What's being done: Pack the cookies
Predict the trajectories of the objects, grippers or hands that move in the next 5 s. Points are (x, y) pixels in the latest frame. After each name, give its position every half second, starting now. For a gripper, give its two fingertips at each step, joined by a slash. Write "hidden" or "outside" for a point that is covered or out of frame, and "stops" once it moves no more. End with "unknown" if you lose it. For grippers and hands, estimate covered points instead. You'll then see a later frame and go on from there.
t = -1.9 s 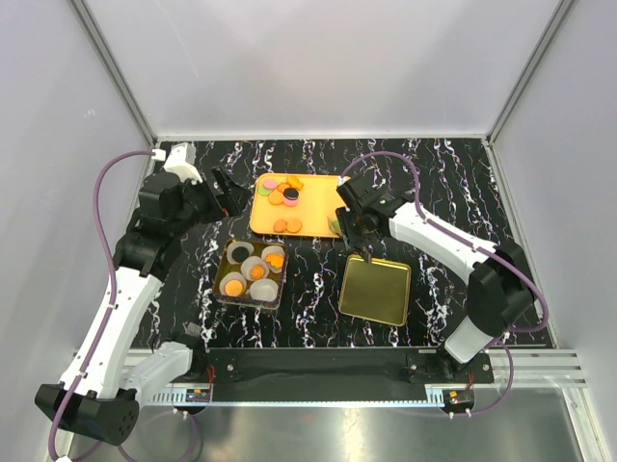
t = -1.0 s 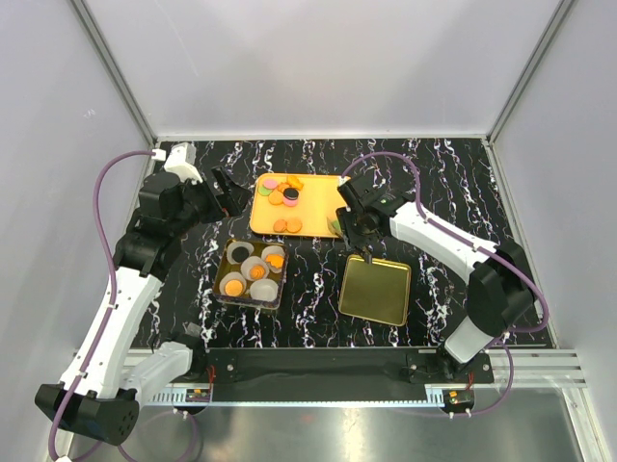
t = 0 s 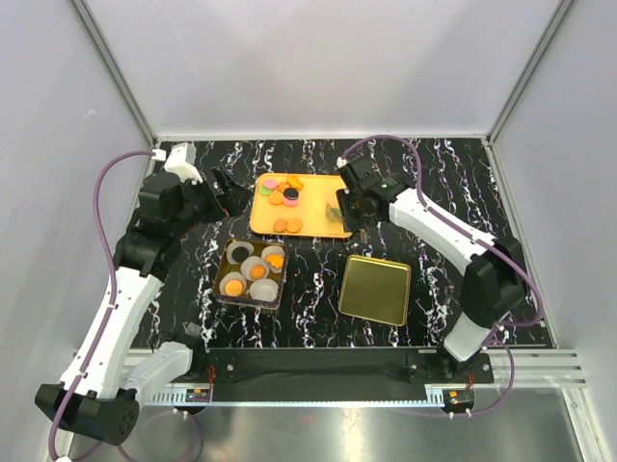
green round cookie: (335, 213) (328, 207) (284, 233) (265, 269) (267, 280) (268, 286) (267, 290) stops
black tongs: (347, 222) (340, 218) (304, 249) (288, 281) (291, 292) (291, 297) (290, 298) (290, 294) (344, 222) (403, 200) (398, 208)
robot's left gripper: (220, 198)/(250, 192) (221, 200)/(251, 194) (222, 199)/(252, 192) (223, 201)/(252, 195) (223, 201)/(252, 195) (223, 201)/(252, 195) (223, 201)/(252, 195) (223, 201)/(252, 195) (224, 201)/(253, 195) (233, 205)/(260, 200) (235, 204)/(262, 199)
robot's right gripper: (347, 229)/(358, 226) (339, 226)/(350, 223) (306, 255)/(317, 250) (293, 288)/(303, 281) (293, 298)/(304, 291) (293, 303)/(304, 294) (291, 304)/(305, 293) (294, 299)/(308, 288) (341, 231)/(357, 228) (399, 199)/(414, 203) (396, 211)/(418, 218)

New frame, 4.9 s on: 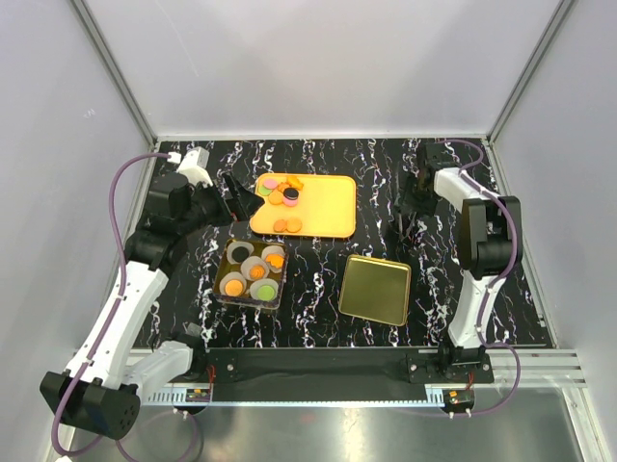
Santa tin lid with gold underside: (375, 290) (375, 290) (375, 290) (375, 290) (375, 290) (367, 280) (356, 261) (343, 240) (337, 238) (332, 234) (327, 231)
robot's left gripper: (235, 204)/(262, 199) (235, 204)/(262, 198) (245, 208)/(271, 203) (255, 212)/(281, 209) (260, 216)/(285, 213) (265, 221)/(290, 218) (284, 241)/(310, 238) (303, 236)/(324, 233) (320, 231)/(321, 231) (311, 222)/(313, 222) (307, 227)/(309, 226)
robot's right gripper: (397, 210)/(417, 217) (401, 205)/(427, 212) (391, 251)/(412, 258) (399, 269)/(419, 278) (398, 276)/(416, 286) (400, 283)/(405, 286) (388, 258)/(388, 258) (377, 244)/(377, 244) (370, 239)/(374, 240) (324, 247)/(344, 238) (313, 270)/(331, 249)

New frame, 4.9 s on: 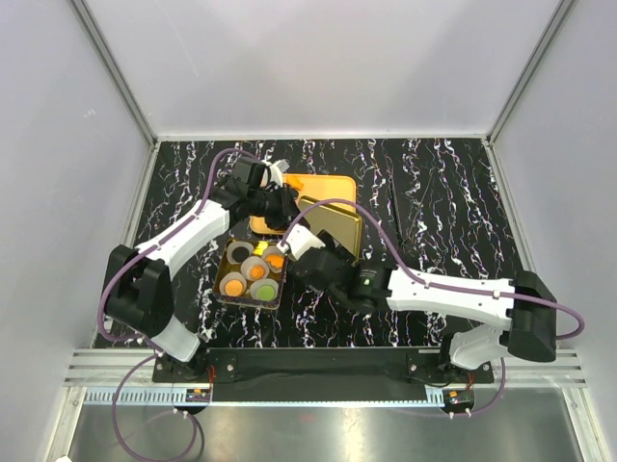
green round cookie: (266, 293) (266, 293) (266, 293) (266, 293) (266, 293) (266, 293) (273, 293) (290, 294) stops
Santa tin lid with gold underside: (328, 231) (326, 230) (324, 229) (324, 231) (323, 230) (308, 234) (289, 243) (285, 249) (282, 255) (281, 257) (281, 260)
square cookie tin with paper cups: (251, 273) (251, 273) (251, 273) (251, 273) (251, 273) (251, 273) (258, 274) (275, 274) (281, 274) stops
robot's left gripper: (307, 227)/(309, 226) (308, 227)/(310, 226) (306, 223)/(309, 222) (281, 193)/(303, 185) (223, 201)/(236, 193) (209, 256)/(211, 254) (223, 267)/(224, 266) (243, 264)/(243, 264) (236, 258)/(239, 255) (228, 252)/(248, 234) (244, 256)/(264, 242)
robot's right gripper: (314, 269)/(333, 249) (315, 263)/(327, 246) (321, 251)/(322, 248) (322, 247)/(324, 244) (317, 250)/(321, 247) (309, 237)/(311, 237) (300, 242)/(301, 242) (297, 246)/(298, 247) (295, 252)/(296, 253) (294, 253)/(295, 254) (293, 257)/(293, 258)

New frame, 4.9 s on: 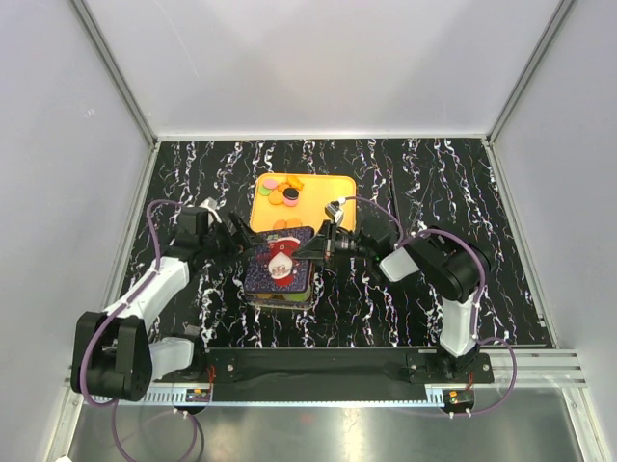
Santa tin lid with gold underside: (280, 260) (287, 264) (295, 268) (299, 268) (301, 268) (296, 268) (292, 268) (288, 269) (289, 268) stops
square cookie tin with paper cups: (281, 274) (281, 274) (281, 274) (281, 274) (281, 275) (283, 275) (285, 275) (286, 275) (289, 275) stops
robot's left gripper: (243, 256)/(263, 241) (248, 262)/(268, 248) (248, 263)/(268, 250) (249, 264)/(269, 251) (251, 263)/(271, 251) (254, 263)/(274, 251) (257, 261)/(277, 249) (258, 262)/(278, 249) (261, 264)/(281, 251) stops
robot's right gripper: (293, 256)/(293, 257) (295, 261)/(296, 263) (306, 264)/(309, 269) (313, 267)/(317, 273) (313, 263)/(321, 268) (309, 268)/(319, 273) (306, 269)/(319, 275) (304, 271)/(320, 276) (303, 270)/(324, 274) stops

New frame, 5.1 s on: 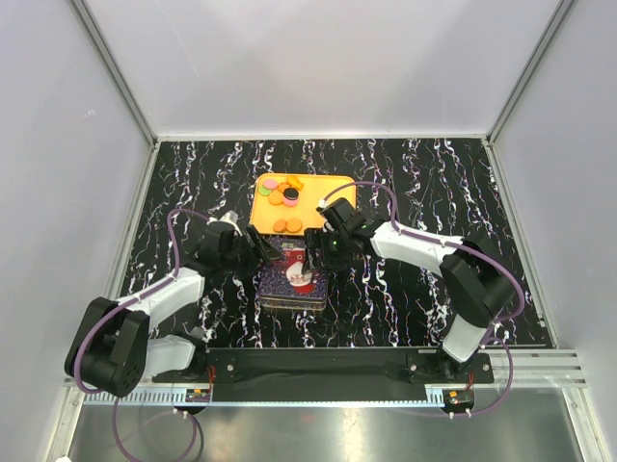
robot's left gripper: (265, 266)/(281, 255) (267, 271)/(284, 260) (269, 272)/(286, 261) (270, 271)/(288, 259) (272, 272)/(289, 260) (271, 272)/(289, 260) (272, 272)/(291, 260) (272, 277)/(296, 265) (271, 285)/(297, 277) (275, 285)/(301, 279) (273, 286)/(300, 281)
robot's right gripper: (304, 271)/(328, 270) (306, 274)/(331, 270) (309, 274)/(332, 271) (318, 273)/(333, 273) (319, 289)/(337, 291) (324, 294)/(336, 297) stops

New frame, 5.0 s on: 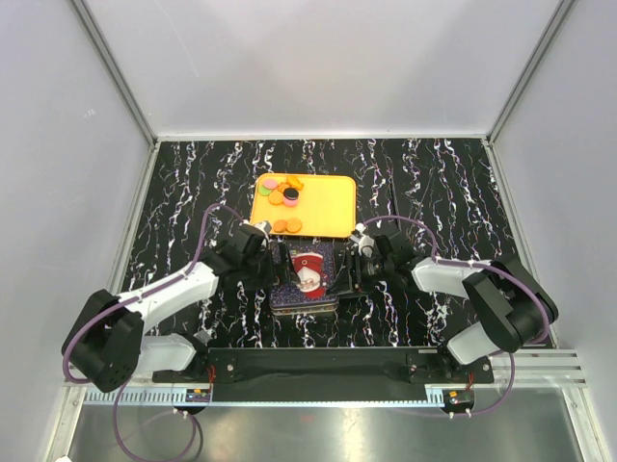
robot's left gripper: (273, 286)/(300, 281) (269, 284)/(296, 278) (262, 271)/(288, 262) (273, 270)/(294, 261) (268, 272)/(287, 265) stops
robot's right gripper: (328, 293)/(338, 295) (325, 282)/(340, 284) (324, 273)/(345, 274) (322, 267)/(340, 269) (324, 262)/(333, 264) (344, 248)/(350, 250) (322, 271)/(322, 271) (316, 277)/(316, 277) (319, 266)/(319, 266) (313, 291)/(313, 291) (318, 289)/(318, 289)

